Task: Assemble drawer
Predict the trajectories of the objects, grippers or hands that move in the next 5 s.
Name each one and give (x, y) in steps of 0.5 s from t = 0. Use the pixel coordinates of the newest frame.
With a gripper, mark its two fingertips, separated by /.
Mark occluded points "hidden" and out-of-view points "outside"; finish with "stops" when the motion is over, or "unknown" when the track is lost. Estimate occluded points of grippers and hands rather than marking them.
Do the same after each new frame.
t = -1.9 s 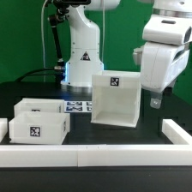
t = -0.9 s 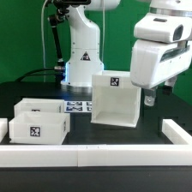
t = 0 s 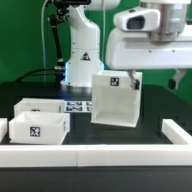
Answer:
white drawer housing: (116, 98) (116, 98) (116, 98) (116, 98) (116, 98) (116, 98) (116, 98) (117, 99) (118, 104) (120, 110) (121, 115)
gripper: (141, 93)/(171, 92) (131, 68)/(161, 68) (131, 69)/(161, 69) (124, 69)/(152, 70) (127, 79)/(154, 80) (131, 80)/(149, 81) (139, 81)/(141, 81) (139, 81)/(141, 81) (141, 85)/(143, 85) (143, 91)/(145, 91) (147, 93)/(149, 93)

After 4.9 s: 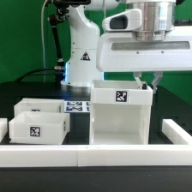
white drawer housing: (121, 115) (120, 114) (130, 112) (138, 111) (146, 110) (153, 112) (159, 117) (160, 119) stops
gripper: (147, 93)/(149, 93) (149, 93)/(151, 93) (153, 94)/(155, 94) (158, 94)/(160, 94) (156, 95)/(157, 95) (160, 96)/(161, 97) (168, 100)/(169, 101) (168, 101)/(174, 104) (158, 91)/(181, 95) (155, 87)/(184, 88) (146, 84)/(183, 81)

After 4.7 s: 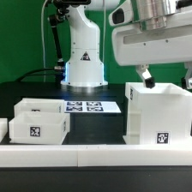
gripper: (152, 87)/(184, 87) (144, 84)/(181, 79) (120, 84)/(156, 78) (76, 86)/(111, 81) (76, 89)/(110, 84) (56, 104)/(89, 102) (54, 107)/(87, 105) (49, 119)/(80, 118) (48, 131)/(78, 130) (55, 131)/(71, 131) (62, 131)/(64, 131)

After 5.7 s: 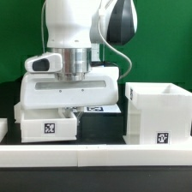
white drawer with knob: (48, 125) (51, 126) (57, 128) (69, 128) (82, 130) (96, 132) (99, 134) (103, 136) (104, 135) (108, 136) (113, 136)
gripper: (69, 127)/(71, 127) (70, 127)/(71, 126) (68, 128)/(69, 127) (71, 128)/(72, 127) (72, 128)/(72, 127) (86, 129)/(86, 128) (87, 131)/(87, 130) (92, 131)/(92, 130) (91, 131)/(91, 130) (95, 131)/(95, 130) (96, 132)/(96, 131)

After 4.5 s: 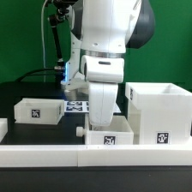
white drawer with knob: (108, 136) (113, 136) (118, 136) (121, 137) stops
gripper: (95, 131)/(95, 130) (96, 132)/(96, 131) (103, 132)/(103, 132) (109, 132)/(108, 132) (108, 133)/(108, 132) (107, 137)/(104, 127) (105, 119)/(103, 108) (87, 122)/(85, 110) (72, 133)/(71, 120) (86, 141)/(84, 126) (87, 141)/(85, 126)

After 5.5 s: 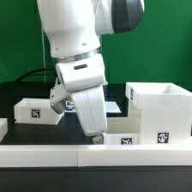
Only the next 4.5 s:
white drawer with knob: (123, 138) (141, 137) (152, 137) stops
gripper: (97, 142)/(92, 127) (116, 141)/(110, 126) (128, 140)/(121, 125) (105, 139)/(101, 124) (68, 120)/(72, 108) (55, 111)/(62, 100) (53, 111)/(66, 101) (42, 105)/(64, 97) (38, 104)/(64, 99) (40, 103)/(67, 100)

